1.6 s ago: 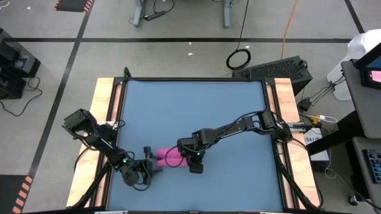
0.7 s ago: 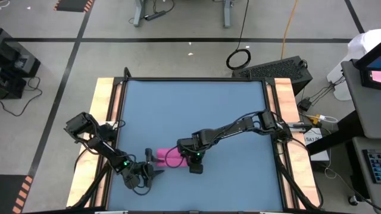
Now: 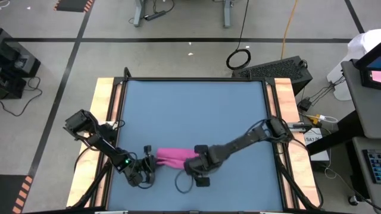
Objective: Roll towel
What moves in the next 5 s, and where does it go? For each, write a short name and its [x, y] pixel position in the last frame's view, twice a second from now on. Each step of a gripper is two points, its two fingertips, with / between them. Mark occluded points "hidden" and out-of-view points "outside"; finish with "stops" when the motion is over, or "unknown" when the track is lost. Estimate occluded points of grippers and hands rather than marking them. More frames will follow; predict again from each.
robot's left gripper: [163, 160]/[163, 163] [162, 159]/[163, 161] [161, 159]/[162, 160] [161, 159]/[161, 160] [160, 162]/[160, 165] [159, 161]/[158, 172] [159, 159]/[159, 168] [159, 164]/[159, 165] stops
robot's right gripper: [197, 170]/[197, 167] [192, 171]/[192, 163] [191, 162]/[191, 154] [193, 160]/[193, 155] [192, 171]/[192, 170] [190, 166]/[190, 166] [190, 164]/[190, 164] [190, 165]/[190, 162] [193, 167]/[193, 159] [192, 164]/[192, 156] [192, 163]/[192, 156]

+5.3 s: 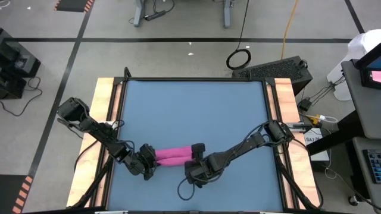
robot's right gripper: [193, 166]/[192, 157] [191, 161]/[191, 158] [191, 160]/[191, 159] [190, 157]/[190, 156] [191, 157]/[191, 156] [190, 159]/[191, 158] [189, 160]/[190, 154] [190, 165]/[189, 157] [190, 163]/[190, 155] [191, 161]/[191, 156] [190, 158]/[190, 158]

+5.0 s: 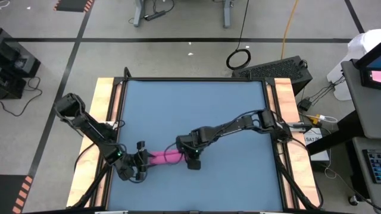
robot's left gripper: [156, 158]/[156, 165] [159, 156]/[159, 164] [158, 159]/[158, 165] [156, 160]/[156, 162] [157, 161]/[157, 163] [157, 161]/[157, 163] [157, 161]/[157, 163] [158, 158]/[158, 164] [161, 155]/[162, 165] [161, 156]/[161, 164] [162, 156]/[162, 157]
robot's right gripper: [190, 158]/[190, 158] [190, 155]/[190, 155] [190, 157]/[190, 156] [192, 159]/[191, 154] [190, 166]/[189, 158] [189, 161]/[189, 155] [190, 159]/[189, 155] [189, 155]/[189, 154] [189, 151]/[190, 150] [190, 152]/[190, 151] [191, 156]/[191, 154]

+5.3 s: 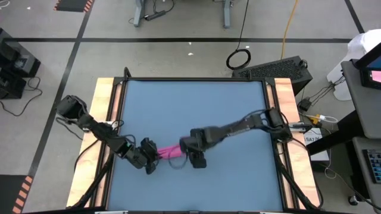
robot's right gripper: [194, 155]/[193, 149] [192, 153]/[191, 146] [192, 150]/[192, 148] [193, 151]/[193, 151] [193, 149]/[193, 149] [193, 150]/[193, 149] [193, 153]/[193, 150] [183, 158]/[182, 152] [178, 161]/[177, 156] [183, 160]/[182, 154] [185, 160]/[184, 152]

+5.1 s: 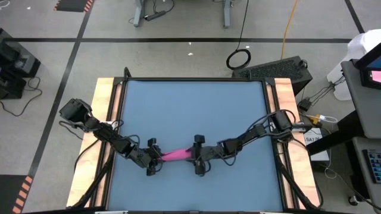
robot's left gripper: [164, 157]/[164, 161] [164, 157]/[164, 161] [164, 157]/[164, 161] [163, 157]/[163, 161] [163, 157]/[163, 162] [164, 158]/[163, 162] [164, 157]/[164, 164] [165, 155]/[164, 164] [163, 153]/[163, 162] [165, 148]/[165, 155] [166, 146]/[166, 146]
robot's right gripper: [186, 160]/[186, 151] [191, 156]/[192, 148] [189, 158]/[190, 150] [189, 161]/[189, 153] [190, 161]/[191, 153] [190, 162]/[191, 154] [189, 162]/[190, 153] [191, 165]/[191, 157] [190, 162]/[189, 154] [206, 152]/[205, 147] [223, 146]/[223, 146]

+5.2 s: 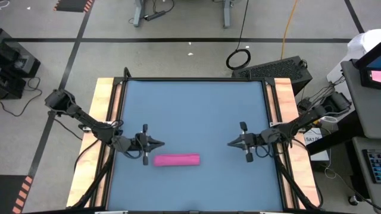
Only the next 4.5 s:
robot's left gripper: [165, 144]/[165, 144] [162, 138]/[162, 138] [157, 136]/[157, 136] [150, 132]/[150, 132] [150, 130]/[150, 130] stops
robot's right gripper: [227, 145]/[227, 145] [227, 141]/[227, 141] [226, 138]/[226, 138] [230, 134]/[230, 134] [234, 133]/[234, 133] [237, 132]/[237, 132] [238, 133]/[238, 133] [238, 131]/[238, 131] [240, 130]/[240, 130] [241, 129]/[241, 129]

